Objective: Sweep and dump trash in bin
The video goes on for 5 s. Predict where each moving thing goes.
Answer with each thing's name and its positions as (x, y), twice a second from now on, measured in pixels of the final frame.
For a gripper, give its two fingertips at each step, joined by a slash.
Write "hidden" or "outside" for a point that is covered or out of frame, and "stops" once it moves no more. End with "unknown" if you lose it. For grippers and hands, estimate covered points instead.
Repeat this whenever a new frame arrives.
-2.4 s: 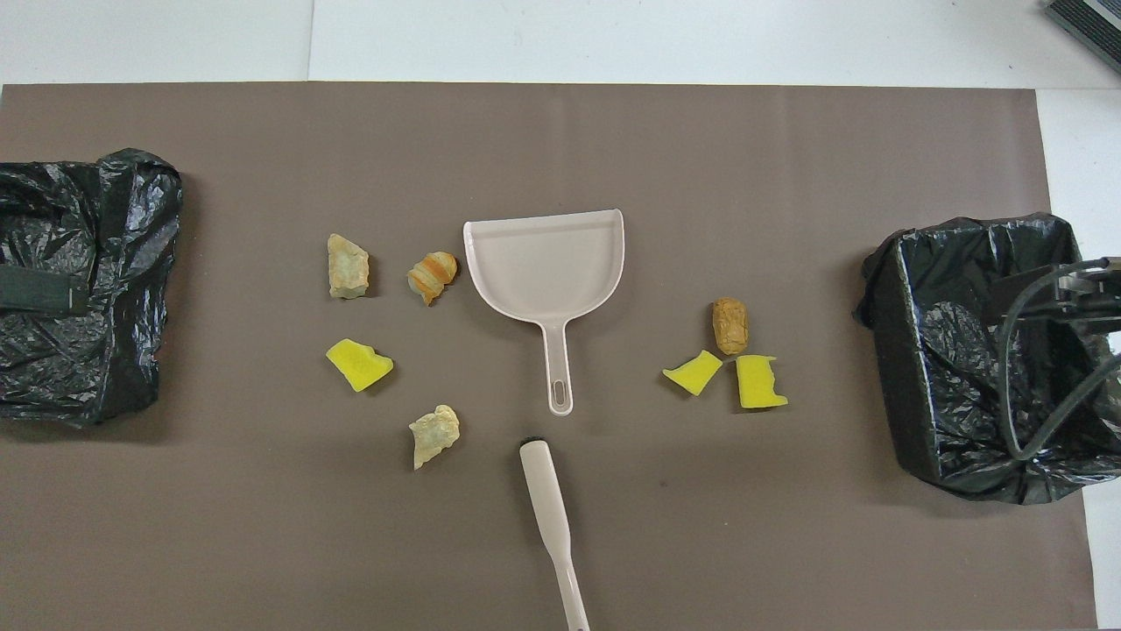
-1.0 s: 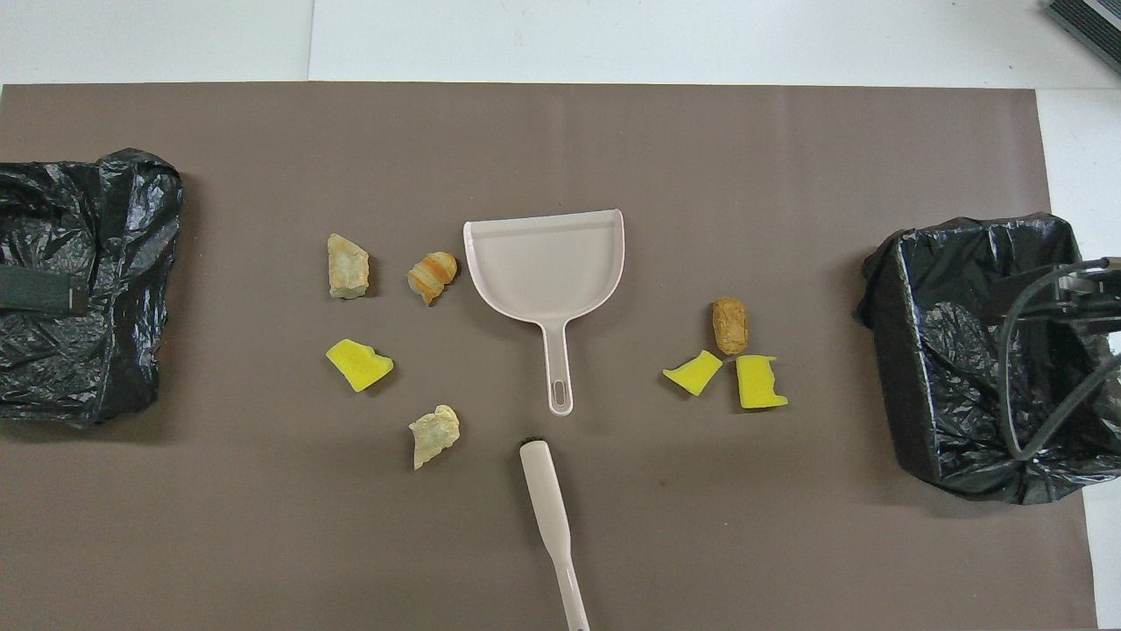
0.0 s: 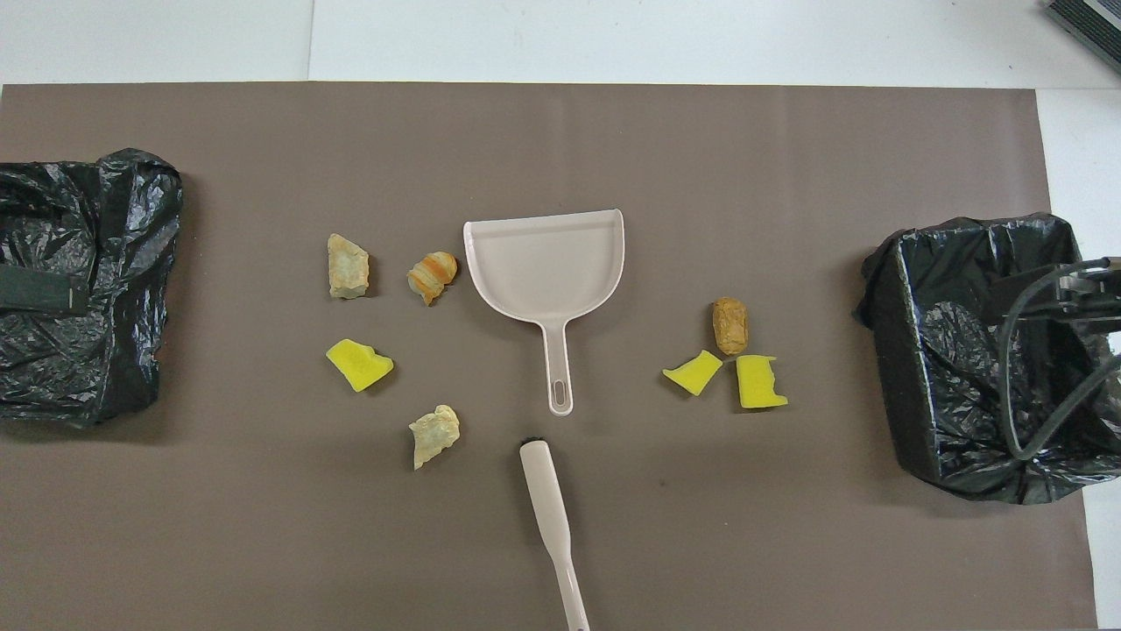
robot's left gripper: (72, 303)/outside (72, 303)/outside (83, 303)/outside (85, 307)/outside (179, 328)/(84, 333) (332, 373)/(247, 386) (462, 437)/(385, 455) (551, 485)/(481, 502) (571, 512)/(503, 524) (592, 548)/(526, 560) (590, 562)/(543, 570)

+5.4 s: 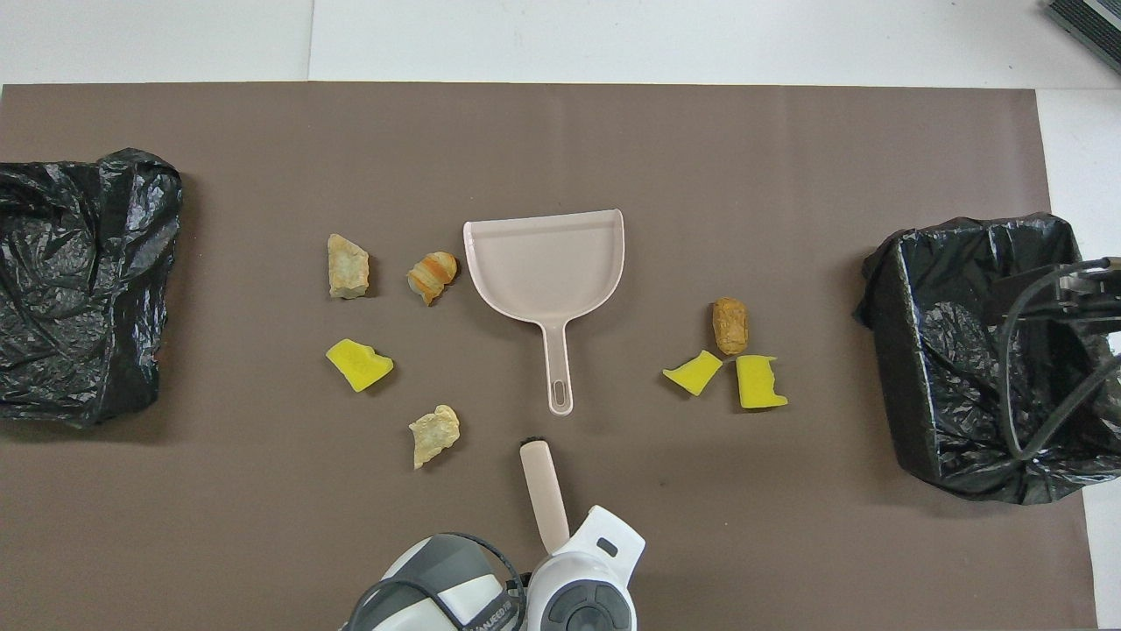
beige dustpan: (545, 298) (545, 298) (545, 298) (545, 298) (545, 298) (545, 298) (545, 298) (544, 298) (548, 288) (579, 268) (600, 300)
beige hand brush: (557, 540) (518, 536) (426, 508) (285, 411) (225, 372) (223, 350) (227, 349) (226, 347) (228, 348) (244, 353) (296, 366)
robot's left gripper: (579, 568)/(546, 574) (552, 575)/(535, 579) (448, 533)/(427, 536) (294, 438)/(274, 441) (224, 400)/(204, 401) (228, 378)/(209, 379) (232, 377)/(213, 378) (231, 376)/(212, 377) (232, 376)/(213, 377) (242, 379)/(224, 380) (305, 390)/(287, 392)
robot's right gripper: (1092, 321)/(992, 313) (1092, 321)/(992, 313) (1087, 329)/(987, 323) (880, 321)/(792, 329) (693, 327)/(617, 329) (607, 346)/(540, 345) (588, 374)/(538, 375) (581, 372)/(540, 374) (583, 361)/(561, 366) (671, 321)/(657, 338) (703, 321)/(697, 341)

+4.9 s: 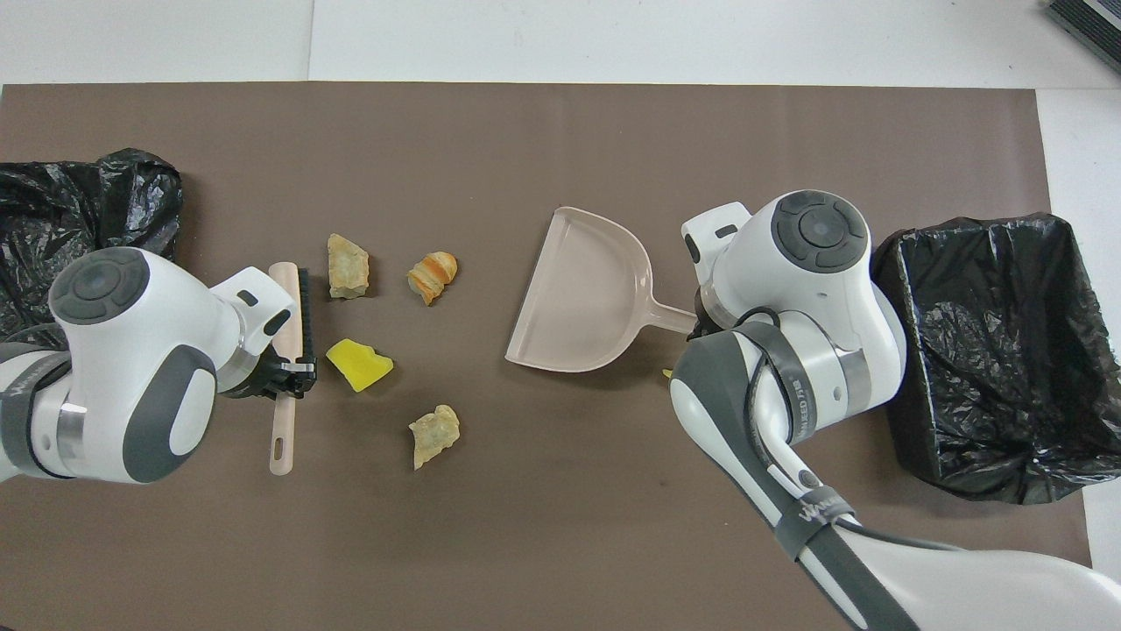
beige dustpan: (601, 296) (594, 318) (590, 332) (587, 336) (582, 340) (582, 340) (582, 340) (577, 343) stops
beige hand brush: (287, 365) (342, 371) (367, 394) (369, 433) (411, 426) (434, 381) (394, 333) (333, 311) (300, 296) (362, 313) (435, 349)
beige bread chunk: (347, 266) (360, 265) (368, 265) (368, 265) (368, 265) (368, 265) (368, 265) (368, 265) (368, 265) (415, 265) (460, 274)
small striped croissant: (433, 277) (433, 277) (433, 277) (433, 277) (433, 277) (433, 277) (433, 277) (433, 277) (433, 277) (470, 274) (488, 268)
yellow sponge piece: (359, 365) (402, 373) (429, 379) (429, 379) (438, 363) (454, 329) (448, 317) (436, 324) (436, 324) (444, 326) (477, 327)
robot's left gripper: (295, 388)/(277, 390) (374, 400)/(356, 402) (370, 408)/(352, 414) (387, 442)/(372, 454) (441, 444)/(427, 456) (462, 388)/(447, 398) (421, 352)/(405, 360) (284, 337)/(266, 337) (297, 322)/(279, 320) (356, 336)/(339, 333) (445, 370)/(428, 368)
robot's right gripper: (703, 317)/(695, 338) (685, 337)/(682, 358) (689, 337)/(686, 358) (687, 338)/(683, 359) (678, 342)/(675, 363) stops

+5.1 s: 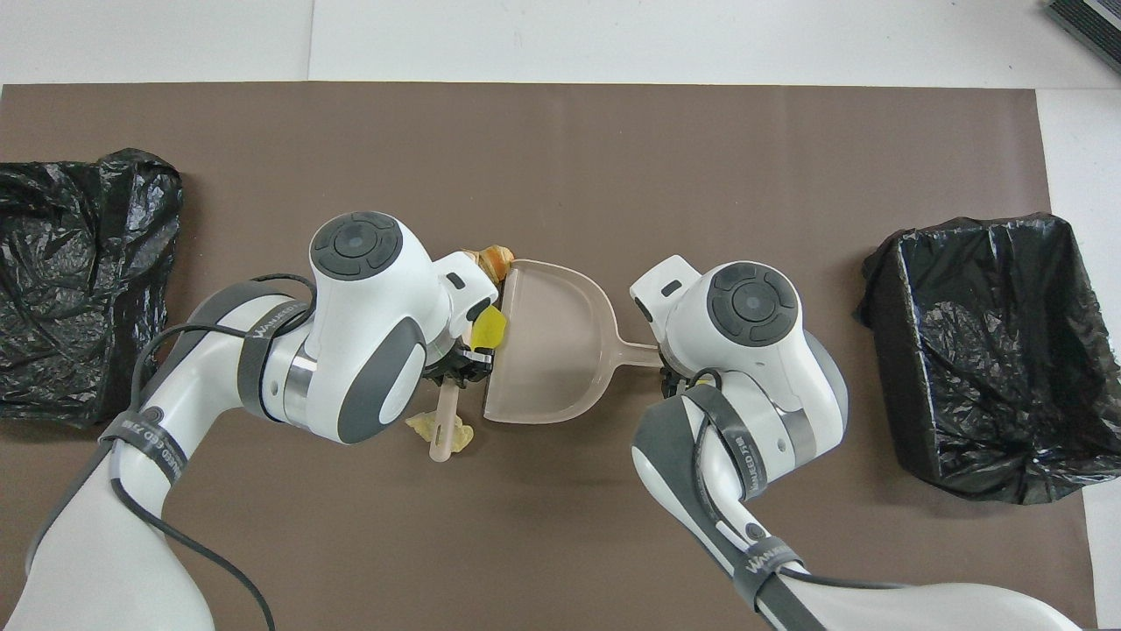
beige hand brush: (455, 359) (443, 395) (390, 471) (422, 476) (436, 434) (448, 390) (425, 362) (355, 313) (403, 331) (479, 371) (423, 327)
beige bread chunk: (473, 277) (476, 303) (412, 328) (424, 321) (441, 312) (456, 298) (464, 289) (464, 289) (469, 292) (539, 335) (536, 333)
yellow sponge piece: (487, 328) (480, 382) (468, 381) (468, 380) (477, 350) (494, 313) (504, 296) (504, 296) (509, 299) (582, 333) (583, 333)
pale dumpling-shaped scrap: (441, 429) (441, 429) (441, 429) (445, 427) (452, 391) (467, 348) (478, 337) (476, 337) (478, 340) (503, 391) (504, 394)
robot's left gripper: (461, 378)/(444, 377) (454, 416)/(434, 417) (409, 483)/(391, 492) (441, 496)/(426, 508) (459, 458)/(444, 468) (471, 390)/(456, 398) (443, 392)/(425, 394) (352, 337)/(334, 335) (399, 356)/(383, 352) (475, 397)/(458, 392) (410, 344)/(393, 340)

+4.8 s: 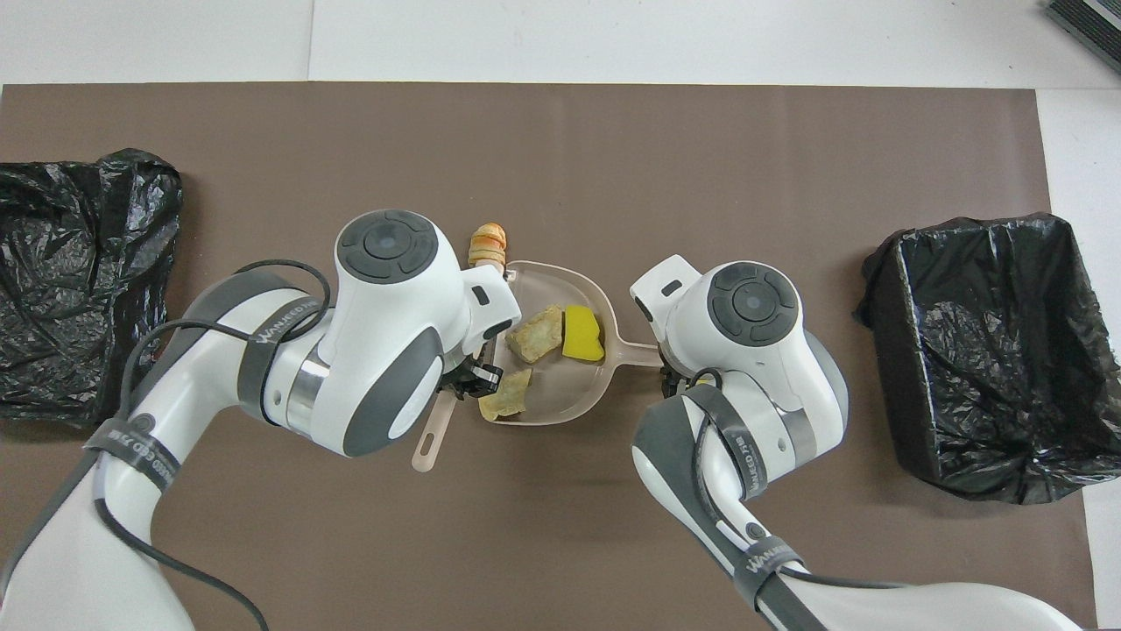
beige dustpan: (575, 344) (575, 344) (575, 344) (575, 344) (575, 344) (575, 344) (575, 344) (588, 349) (641, 352) (775, 336) (962, 324)
beige hand brush: (461, 361) (377, 285) (365, 259) (423, 267) (434, 297) (462, 346) (456, 355) (384, 327) (319, 334) (305, 360) (340, 370)
beige bread chunk: (536, 333) (536, 333) (536, 333) (536, 333) (536, 333) (545, 352) (551, 365) (566, 368) (622, 370) (758, 354) (941, 342)
small striped croissant: (487, 249) (487, 249) (487, 249) (491, 250) (491, 270) (523, 310) (546, 329) (554, 333) (599, 337) (726, 321) (899, 308)
yellow sponge piece: (583, 333) (583, 333) (583, 333) (583, 333) (583, 333) (585, 341) (585, 343) (594, 339) (644, 335) (777, 315) (956, 298)
pale dumpling-shaped scrap: (504, 394) (504, 394) (504, 394) (504, 394) (504, 394) (511, 396) (512, 397) (529, 406) (585, 415) (720, 402) (900, 394)
robot's left gripper: (459, 387)/(441, 382) (362, 307)/(345, 303) (353, 289)/(337, 281) (414, 296)/(401, 288) (418, 320)/(405, 311) (450, 375)/(435, 366) (471, 391)/(453, 386) (393, 350)/(374, 350) (309, 361)/(288, 363) (312, 393)/(292, 395) (347, 400)/(326, 401)
robot's right gripper: (671, 346)/(669, 367) (671, 346)/(669, 367) (671, 346)/(669, 367) (671, 346)/(669, 367) (671, 346)/(669, 367) (671, 346)/(669, 367) (671, 346)/(669, 367) (680, 333)/(681, 355) (728, 320)/(732, 343) (866, 303)/(871, 326) (1088, 277)/(1096, 304)

